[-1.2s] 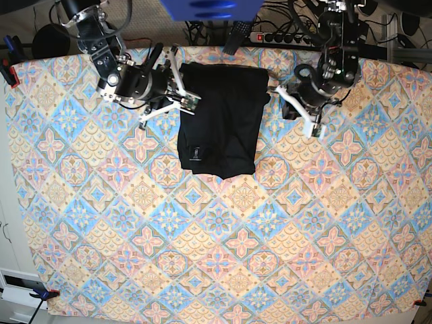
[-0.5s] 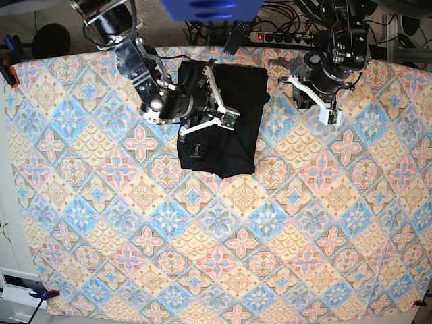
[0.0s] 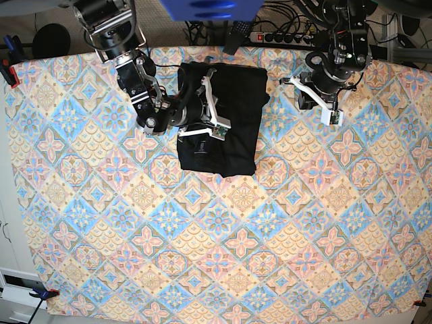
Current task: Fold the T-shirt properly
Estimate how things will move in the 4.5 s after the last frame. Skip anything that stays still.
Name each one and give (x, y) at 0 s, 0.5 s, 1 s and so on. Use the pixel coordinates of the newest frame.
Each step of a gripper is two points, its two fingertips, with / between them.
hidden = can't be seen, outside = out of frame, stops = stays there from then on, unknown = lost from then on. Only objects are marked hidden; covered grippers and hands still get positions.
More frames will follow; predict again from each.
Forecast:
folded black T-shirt: (221, 119) (151, 150) (120, 160) (120, 160) (120, 162) (121, 169) (121, 174) stops
robot's left gripper: (299, 102)/(298, 102) (296, 102)/(295, 102) (296, 102)/(295, 102) (295, 102)/(294, 102) (293, 104)/(292, 104) (292, 103)/(292, 103) (294, 96)/(293, 96) (326, 52)/(325, 52) (328, 10)/(327, 10) outside
robot's right gripper: (209, 98)/(207, 101) (140, 130)/(138, 133) (106, 147)/(104, 149) (85, 140)/(82, 143) (104, 105)/(102, 108) (128, 121)/(125, 124) (118, 103)/(116, 105) (60, 58)/(58, 59) outside outside

